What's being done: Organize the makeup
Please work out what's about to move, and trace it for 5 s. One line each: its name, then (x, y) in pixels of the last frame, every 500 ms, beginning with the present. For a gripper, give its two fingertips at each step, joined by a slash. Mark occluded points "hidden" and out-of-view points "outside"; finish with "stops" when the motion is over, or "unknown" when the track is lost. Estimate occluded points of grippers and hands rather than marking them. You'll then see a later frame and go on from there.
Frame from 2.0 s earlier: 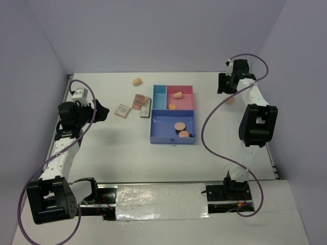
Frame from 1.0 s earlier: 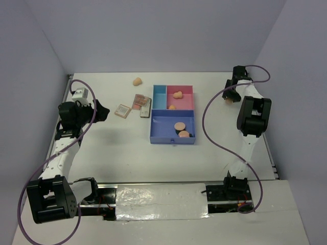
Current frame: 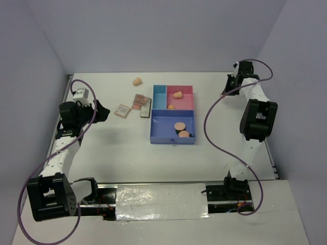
beige gourd-shaped makeup sponge: (225, 93) (189, 90) (186, 99) (184, 106) (182, 102) stops
beige teardrop makeup sponge: (137, 82) (137, 82) (137, 82) (137, 82) (137, 82) (137, 82) (137, 82) hidden hidden (137, 79) (138, 75)
left gripper: (110, 111)/(105, 120) (110, 111)/(105, 120) (110, 110)/(106, 120) (112, 109)/(106, 118) (121, 96)/(115, 102) (139, 79)/(134, 85) (141, 77)/(137, 82) (141, 80)/(138, 85) (139, 81)/(136, 85) (137, 79)/(135, 83) (138, 75)/(137, 78)
right gripper: (223, 93)/(228, 95) (188, 91)/(192, 92) (184, 95)/(190, 94) (182, 98)/(191, 97) (184, 101)/(193, 105) (188, 107)/(199, 111) (190, 106)/(202, 110) (191, 105)/(203, 110) (192, 105)/(204, 109) (194, 106)/(206, 111) (196, 109)/(209, 114)

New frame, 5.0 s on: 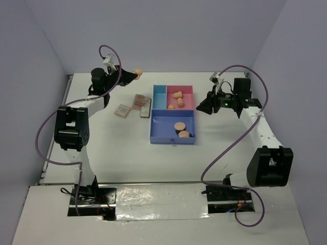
beige teardrop makeup sponge: (137, 74) (157, 85) (176, 95) (177, 100) (179, 105) (179, 107) stops
left gripper: (137, 75)/(136, 77) (157, 86)/(155, 88) (175, 96)/(173, 98) (176, 96)/(172, 99) (177, 96)/(170, 100) (170, 95)/(162, 98) (147, 91)/(141, 94) (132, 104)/(123, 104) (129, 111)/(118, 108) stops

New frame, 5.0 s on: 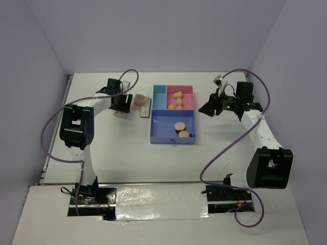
square pale-framed makeup palette: (122, 112) (148, 95) (163, 89) (163, 90) (160, 101) stops
left gripper: (128, 112)/(119, 110) (153, 95)/(144, 99) (168, 88)/(158, 92) (169, 87)/(159, 90) (167, 87)/(156, 90) (139, 90)/(132, 94) (110, 102)/(107, 108) (103, 117)/(101, 125) (115, 112)/(110, 121) (140, 103)/(130, 108) (147, 102)/(136, 101)
right gripper: (198, 110)/(211, 116) (198, 110)/(211, 116) (198, 110)/(211, 116) (198, 110)/(211, 116) (198, 110)/(211, 116) (188, 106)/(200, 111) (152, 108)/(160, 110) (140, 109)/(146, 112) (148, 100)/(157, 104) (175, 84)/(189, 91) (190, 102)/(205, 108)

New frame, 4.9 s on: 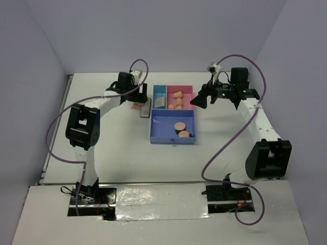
clear brown eyeshadow palette: (142, 100) (142, 100) (141, 100) (141, 100) (139, 100) (149, 95) (159, 91) (162, 92) (160, 96) stops
left gripper: (146, 102)/(135, 101) (148, 102)/(137, 100) (149, 102)/(138, 100) (148, 102)/(137, 100) (146, 103)/(136, 101) (156, 95)/(146, 97) (166, 90)/(157, 95) (168, 90)/(158, 95) (158, 83)/(150, 89) (141, 84)/(135, 89) (141, 99)/(133, 100)

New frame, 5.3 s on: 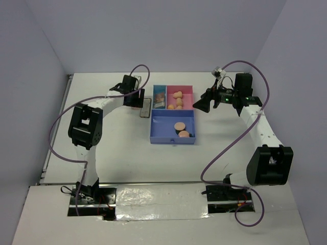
pink rectangular blush palette: (137, 102) (137, 102) (138, 101) (138, 101) (133, 102) (143, 99) (156, 95) (160, 93) (157, 100) stops
left gripper: (142, 107)/(131, 106) (141, 107)/(132, 105) (143, 105)/(134, 102) (144, 101)/(136, 99) (138, 102)/(130, 102) (147, 98)/(140, 99) (160, 91)/(152, 95) (165, 89)/(156, 93) (167, 88)/(154, 93) (159, 87)/(150, 92) (149, 97)/(139, 99)

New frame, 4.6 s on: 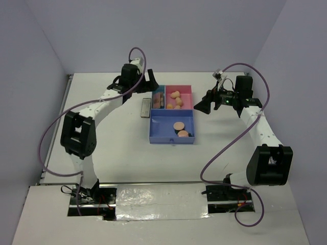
long gray eyeshadow palette: (146, 108) (146, 108) (146, 108) (146, 108) (146, 108) (146, 108) (147, 108) (142, 108) (138, 109) (149, 104) (161, 98)
left gripper: (158, 87)/(149, 91) (148, 98)/(138, 101) (137, 109)/(126, 110) (147, 109)/(135, 110) (150, 110)/(138, 110) (152, 110)/(140, 111) (154, 111)/(142, 111) (149, 110)/(138, 111) (144, 109)/(133, 112) (154, 104)/(144, 108) (164, 98)/(154, 103)

